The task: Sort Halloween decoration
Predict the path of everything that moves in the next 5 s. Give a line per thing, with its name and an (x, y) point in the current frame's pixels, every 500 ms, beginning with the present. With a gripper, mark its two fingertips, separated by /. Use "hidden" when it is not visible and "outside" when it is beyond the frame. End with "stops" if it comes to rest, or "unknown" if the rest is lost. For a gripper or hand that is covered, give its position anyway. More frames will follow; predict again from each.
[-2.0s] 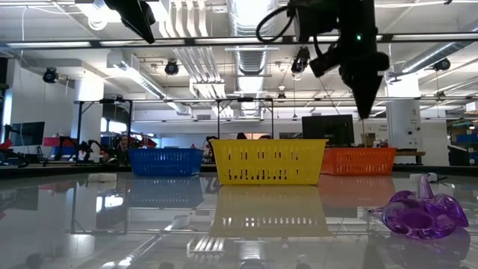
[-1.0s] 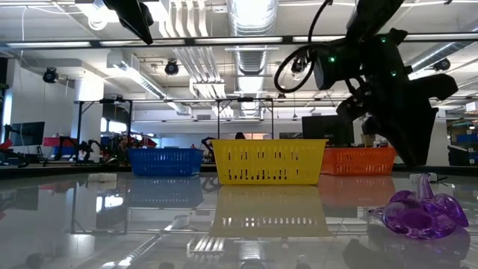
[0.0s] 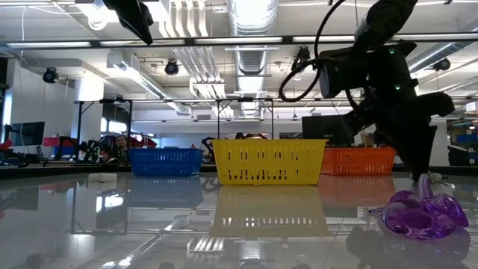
white plastic fangs: (428, 177) (366, 150) (352, 148) hidden hidden hidden hidden hidden hidden hidden hidden
robot's left gripper: (149, 43)/(146, 37) (149, 43)/(146, 37) (146, 44)/(143, 38) (143, 46)/(141, 41) (137, 53)/(135, 49) (136, 53)/(135, 49) (140, 64)/(139, 61) (138, 73)/(136, 71) (134, 69)/(133, 67) stops
robot's right gripper: (419, 181)/(418, 181) (358, 153)/(359, 153) (346, 149)/(346, 149) (338, 138)/(339, 138) (349, 152)/(350, 152) (345, 156)/(349, 156) (334, 140)/(341, 141) (304, 123)/(309, 127) (276, 132)/(281, 137) (264, 157)/(269, 160) (256, 168)/(262, 171)

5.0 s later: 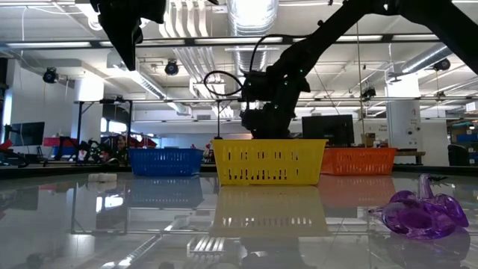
black toy spider: hidden hidden hidden hidden (270, 134) (272, 124) hidden hidden hidden hidden hidden
robot's left gripper: (131, 70)/(130, 67) (131, 70)/(130, 67) (131, 70)/(130, 67) (131, 70)/(130, 67) (130, 70)/(128, 67) (121, 64)/(119, 61) (120, 64)/(116, 61) (112, 65)/(107, 62) (121, 72)/(117, 70) (122, 66)/(118, 63) (120, 60)/(117, 57)
robot's right gripper: (256, 168)/(262, 171) (263, 179)/(269, 180) (268, 180)/(268, 180) (272, 156)/(272, 156) (272, 131)/(272, 131) (274, 123)/(275, 123) (278, 146)/(280, 147) (276, 130)/(285, 135) (319, 79)/(326, 85) (381, 56)/(390, 61) outside

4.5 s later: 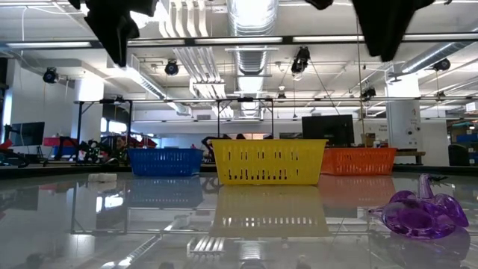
small purple decoration: hidden hidden hidden hidden hidden hidden hidden hidden (397, 92) (301, 95) (258, 98)
robot's left gripper: (122, 66)/(118, 63) (120, 60)/(117, 57) (120, 60)/(117, 57) (115, 57)/(111, 52) (115, 57)/(111, 52) (115, 57)/(111, 52) (114, 57)/(111, 52) (112, 56)/(107, 51) (107, 49)/(103, 43) (102, 42)/(97, 36) (104, 43)/(100, 38)
robot's right gripper: (381, 56)/(390, 61) outside outside outside outside outside outside outside (427, 97)/(427, 97) (295, 97)/(295, 97) (254, 99)/(254, 99)

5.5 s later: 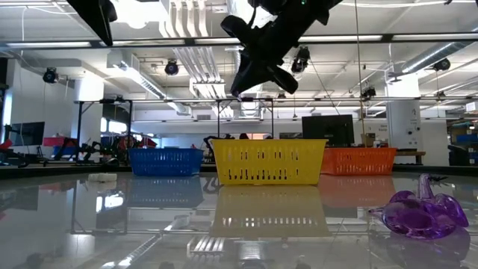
small purple decoration: (237, 94) (220, 105) (204, 115) (187, 126) (183, 138) (183, 139) hidden hidden hidden hidden hidden
robot's left gripper: (109, 45)/(106, 41) (119, 45)/(117, 43) (120, 46)/(120, 44) (120, 46)/(120, 44) (120, 46)/(121, 44) (119, 46)/(120, 45) (120, 47)/(121, 45) (126, 55)/(127, 54) stops
robot's right gripper: (233, 93)/(233, 93) (221, 91)/(221, 91) (201, 108)/(201, 108) (185, 121)/(185, 121) (180, 134)/(180, 134) (180, 135)/(181, 136) (184, 136)/(186, 137) (220, 112)/(222, 114) (236, 134)/(239, 136) (242, 167)/(245, 168) (243, 182)/(246, 183)

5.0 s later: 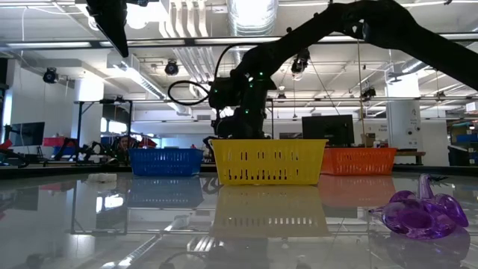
yellow plastic basket: (269, 161) (269, 161) (269, 161) (269, 161) (269, 161) (269, 161) (269, 161) (269, 161) (270, 161) (276, 161) (279, 161)
robot's left gripper: (125, 56)/(126, 55) (125, 56)/(126, 55) (122, 57)/(122, 56) (117, 55)/(116, 54) (113, 52)/(112, 51) (110, 48)/(109, 47) (108, 46)/(107, 45) (105, 42)/(104, 41) stops
robot's right gripper: (243, 182)/(246, 183) (242, 177)/(242, 177) (245, 150)/(245, 150) (240, 139)/(240, 139) (227, 133)/(228, 134) (207, 126)/(213, 132) (206, 147)/(214, 151) (207, 160)/(214, 164) (206, 166)/(212, 170) (212, 174)/(218, 177) (213, 178)/(216, 179)

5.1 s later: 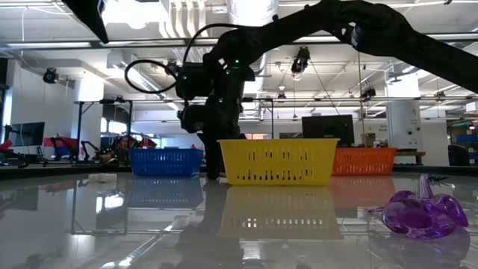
black toy spider: (214, 178) (217, 165) (226, 138) (247, 121) (251, 134) hidden hidden hidden hidden hidden hidden
robot's left gripper: (106, 42)/(105, 40) (106, 42)/(105, 40) (106, 42)/(105, 40) (106, 41)/(104, 40) (103, 40)/(102, 38) (100, 38)/(99, 36) (108, 44)/(106, 42) (72, 76)/(66, 69) (40, 103)/(30, 93) (66, 120)/(58, 114) (89, 129)/(85, 128)
robot's right gripper: (213, 178)/(214, 179) (214, 163)/(215, 163) (223, 133)/(224, 133) (249, 110)/(249, 110) (252, 135)/(252, 135) (254, 136)/(257, 138) (258, 72)/(265, 79) outside/(279, 7) outside outside (277, 1)/(286, 9)

